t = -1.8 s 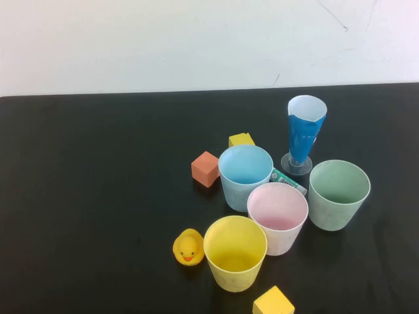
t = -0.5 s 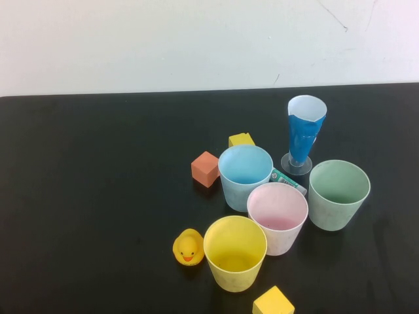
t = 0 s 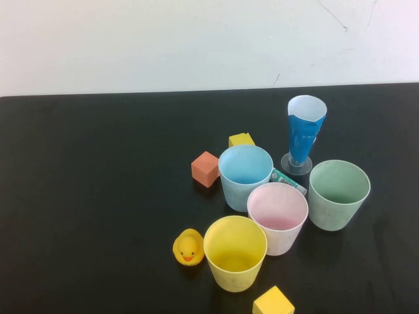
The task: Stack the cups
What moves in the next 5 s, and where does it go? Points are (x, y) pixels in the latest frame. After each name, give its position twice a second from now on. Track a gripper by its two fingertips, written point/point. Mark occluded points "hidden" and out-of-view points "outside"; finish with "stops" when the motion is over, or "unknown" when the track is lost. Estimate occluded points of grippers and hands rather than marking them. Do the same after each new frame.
yellow cup: (235, 253) (235, 253) (235, 253) (235, 253) (235, 253) (229, 253) (224, 204) (232, 152) (242, 148) (238, 160) (241, 166)
robot's left gripper: outside outside (43, 246)/(43, 246) (115, 209)/(115, 209) (199, 197)/(228, 220) (214, 222)/(234, 241) (212, 207)/(213, 207) (241, 124)/(241, 124) (239, 130)/(239, 131) (224, 135)/(247, 147) (233, 107)/(249, 115)

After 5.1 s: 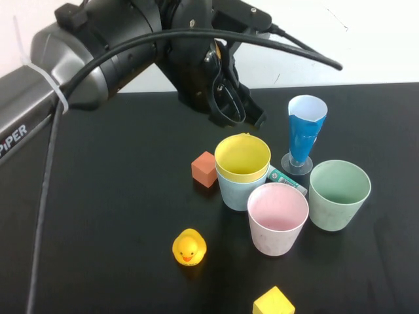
green cup: (338, 194) (338, 194) (338, 194) (338, 194) (341, 194) (331, 188) (306, 173) (282, 191) (279, 205) (292, 168) (299, 117)
pink cup: (278, 218) (278, 218) (278, 218) (278, 218) (278, 218) (278, 218) (278, 218) (276, 217) (279, 215) (287, 179) (289, 128)
robot's left gripper: (232, 107)/(247, 115) (184, 126)/(184, 127) (110, 225)/(111, 225) (95, 306)/(95, 306) (100, 301)/(100, 301) (100, 301)/(100, 301) (96, 298)/(96, 298) (95, 309)/(95, 309) (92, 306)/(92, 306) stops
robot's right gripper: outside outside outside (416, 170)/(417, 169) (349, 183)/(365, 163) (349, 160)/(350, 159) (317, 133)/(317, 132) (297, 169)/(299, 165) (286, 197)/(295, 177) (292, 174)/(293, 172) (297, 106)/(298, 103)

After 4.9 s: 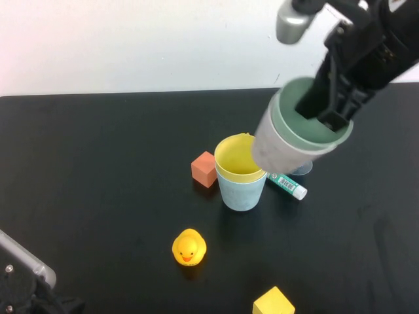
yellow cup: (242, 167) (233, 164) (224, 160) stops
light blue cup: (242, 177) (233, 173) (224, 169) stops
green cup: (304, 121) (278, 103) (251, 85) (228, 129) (223, 142) stops
pink cup: (295, 132) (268, 113) (242, 95) (226, 138) (223, 150) stops
robot's left gripper: (90, 304)/(90, 304) (92, 306)/(92, 306) (95, 308)/(95, 308) (93, 306)/(93, 307) (89, 303)/(89, 303) (17, 271)/(17, 272) (14, 278)/(14, 278) (14, 284)/(14, 284) stops
robot's right gripper: (306, 113)/(308, 110) (267, 121)/(268, 119) (256, 81)/(258, 79) (237, 122)/(244, 112) (238, 105)/(247, 93) (287, 96)/(287, 95) outside outside outside outside outside

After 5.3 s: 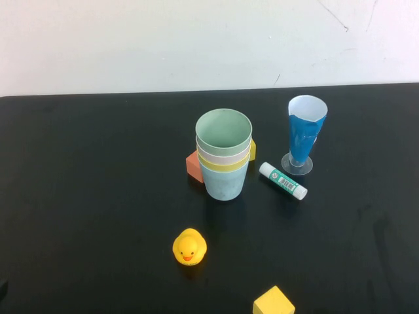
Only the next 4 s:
robot's left gripper: (14, 284)/(14, 284) (14, 284)/(14, 284) (14, 284)/(14, 284) (25, 307)/(25, 307) outside/(0, 307) outside outside (5, 313)/(5, 313) (5, 313)/(5, 313)

